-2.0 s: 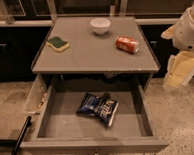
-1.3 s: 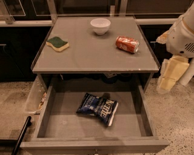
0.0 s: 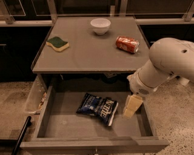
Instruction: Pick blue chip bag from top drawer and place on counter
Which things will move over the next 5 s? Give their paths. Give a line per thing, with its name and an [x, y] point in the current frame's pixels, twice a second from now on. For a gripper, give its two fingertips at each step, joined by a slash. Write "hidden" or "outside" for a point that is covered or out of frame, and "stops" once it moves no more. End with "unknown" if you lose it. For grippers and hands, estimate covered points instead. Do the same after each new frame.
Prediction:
blue chip bag: [98, 108] [98, 108] [98, 108] [98, 108] [98, 108] [98, 108] [98, 108] [96, 108] [94, 107] [95, 107] [96, 105]
robot gripper: [126, 117]/[128, 78] [117, 121]/[122, 82] [107, 123]/[115, 85] [102, 124]/[110, 87] [99, 125]/[105, 90] [96, 124]/[102, 92] [94, 122]/[99, 95] [92, 117]/[97, 98] [92, 114]/[96, 100] [93, 113]/[97, 100] [95, 110]/[99, 97]

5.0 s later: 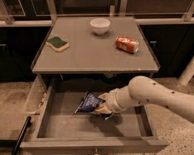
blue chip bag: [96, 105] [101, 97] [109, 86] [112, 68] [111, 63] [107, 57] [101, 45] [98, 40] [95, 40] [93, 41] [94, 42]
robot gripper: [95, 110]/[99, 97] [101, 104]/[104, 88] [109, 94]/[112, 76] [113, 76]/[116, 58] [112, 72]/[114, 53] [108, 65]/[110, 48] [101, 53]/[104, 36] [99, 48]/[102, 32] [96, 46]/[99, 32] [94, 47]/[98, 34] [95, 47]/[98, 34]

